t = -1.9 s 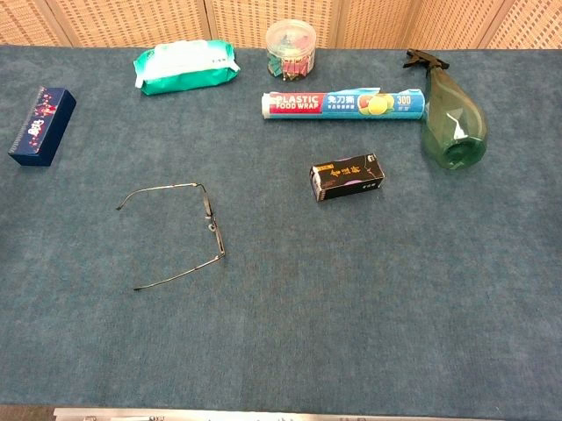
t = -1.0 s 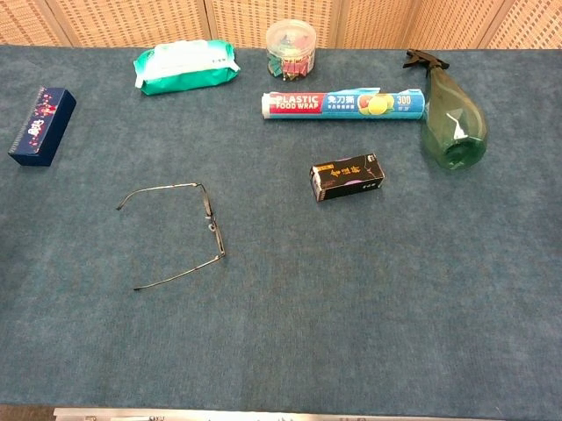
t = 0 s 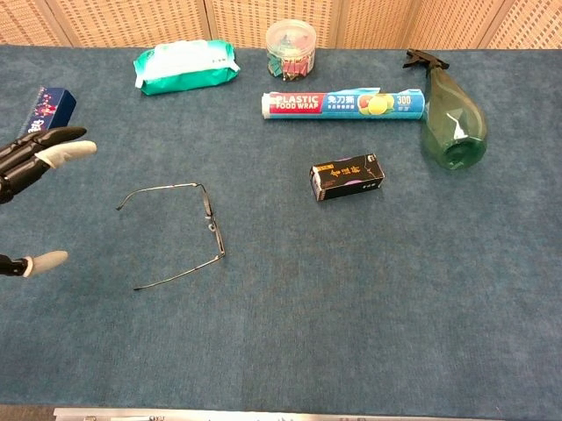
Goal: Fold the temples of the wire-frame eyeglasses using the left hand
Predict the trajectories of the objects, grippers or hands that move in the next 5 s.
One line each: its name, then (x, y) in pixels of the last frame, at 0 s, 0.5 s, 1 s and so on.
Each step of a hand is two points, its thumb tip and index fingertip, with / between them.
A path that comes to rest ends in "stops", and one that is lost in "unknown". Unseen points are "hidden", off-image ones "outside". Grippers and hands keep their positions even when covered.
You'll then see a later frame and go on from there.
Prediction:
wire-frame eyeglasses: (186, 231) (186, 231) (186, 231) (186, 231) (186, 231) (186, 231) (186, 231) (186, 231) (185, 229) (181, 220) (177, 205)
five-fingered robot left hand: (66, 255)/(95, 147) (114, 273)/(156, 174) (154, 295)/(212, 214) (176, 298)/(237, 223) (193, 293)/(256, 226) (198, 297)/(262, 231) (191, 280)/(252, 216) (182, 282)/(239, 222) (179, 283)/(236, 222) (163, 269)/(214, 205) (135, 244)/(179, 173)

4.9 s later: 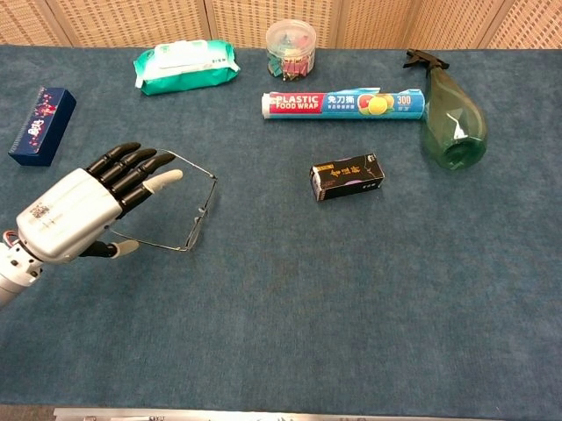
five-fingered robot left hand: (137, 244)/(181, 174) (125, 243)/(168, 170) (140, 238)/(183, 163) (156, 234)/(202, 160) (170, 233)/(218, 160) (177, 233)/(226, 160) (186, 243)/(234, 165) (194, 248)/(241, 167) (198, 248)/(242, 168) (195, 245)/(237, 167) (179, 233)/(215, 153)

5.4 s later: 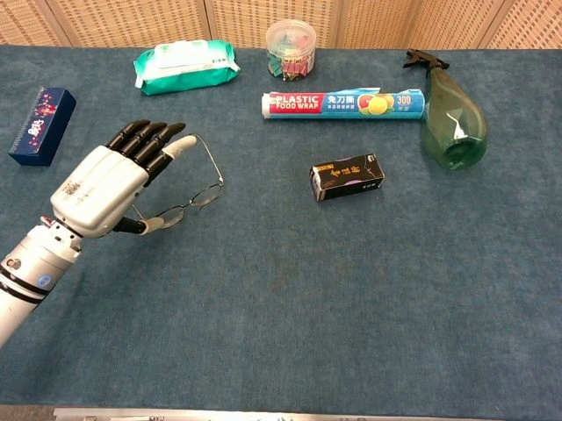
five-fingered robot left hand: (162, 221)/(195, 139) (158, 203)/(186, 119) (147, 205)/(175, 125) (126, 208)/(155, 167) (114, 202)/(148, 194) (117, 194)/(158, 182) (120, 200)/(162, 184) (123, 204)/(165, 183) (123, 210)/(164, 190) (124, 224)/(165, 202) (121, 247)/(167, 221)

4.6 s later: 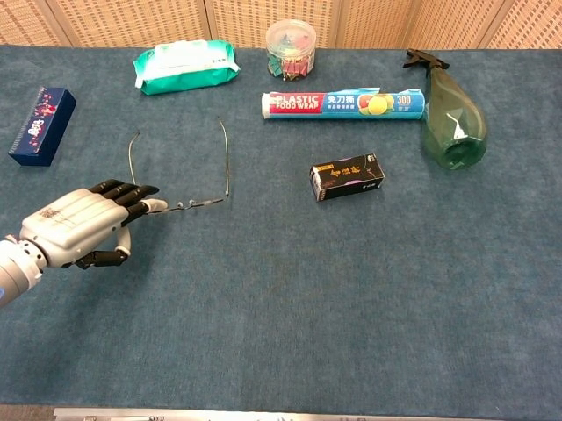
wire-frame eyeglasses: (182, 182) (181, 199) (180, 206) (181, 205) (181, 205) (181, 205) (181, 205) (181, 205) (183, 206) (188, 207) (193, 210)
five-fingered robot left hand: (124, 227)/(166, 205) (121, 252)/(168, 225) (94, 249)/(144, 219) (60, 234)/(111, 204) (40, 206)/(87, 173) (47, 171)/(78, 123) (65, 163)/(83, 96) (85, 167)/(102, 93) (108, 169)/(128, 95) (129, 174)/(153, 100) (147, 182)/(173, 109)

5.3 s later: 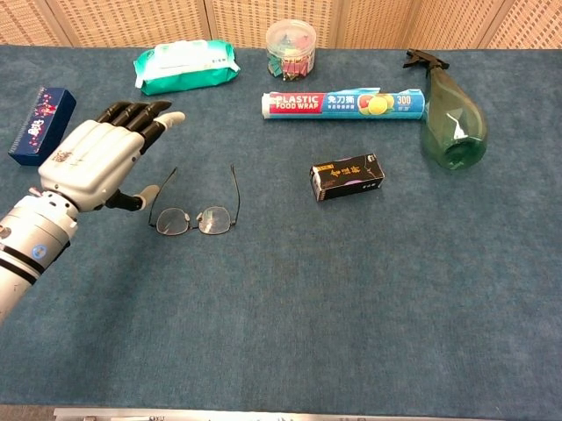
five-fingered robot left hand: (156, 188)/(184, 117) (168, 196)/(196, 127) (179, 202)/(207, 136) (184, 206)/(213, 142) (188, 209)/(216, 145) (190, 203)/(220, 138) (197, 198)/(228, 132) (203, 195)/(236, 132) (206, 199)/(237, 138) (207, 203)/(237, 143) (193, 199)/(222, 139)

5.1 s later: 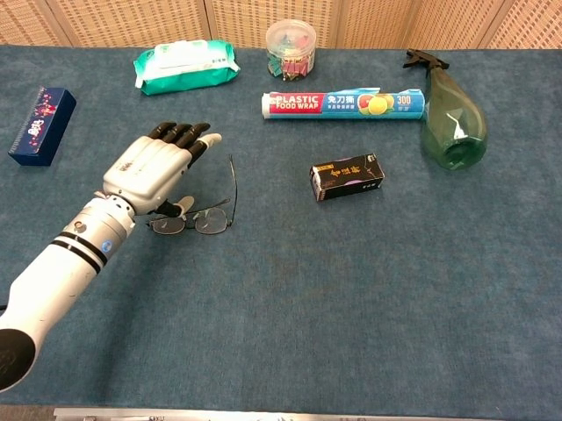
five-fingered robot left hand: (191, 198)/(220, 138) (172, 191)/(199, 127) (156, 178)/(180, 105) (164, 161)/(188, 74) (191, 160)/(220, 64) (219, 167)/(252, 66) (236, 170)/(278, 76) (242, 164)/(283, 71) (242, 162)/(283, 70) (236, 159)/(275, 68) (230, 159)/(268, 68)

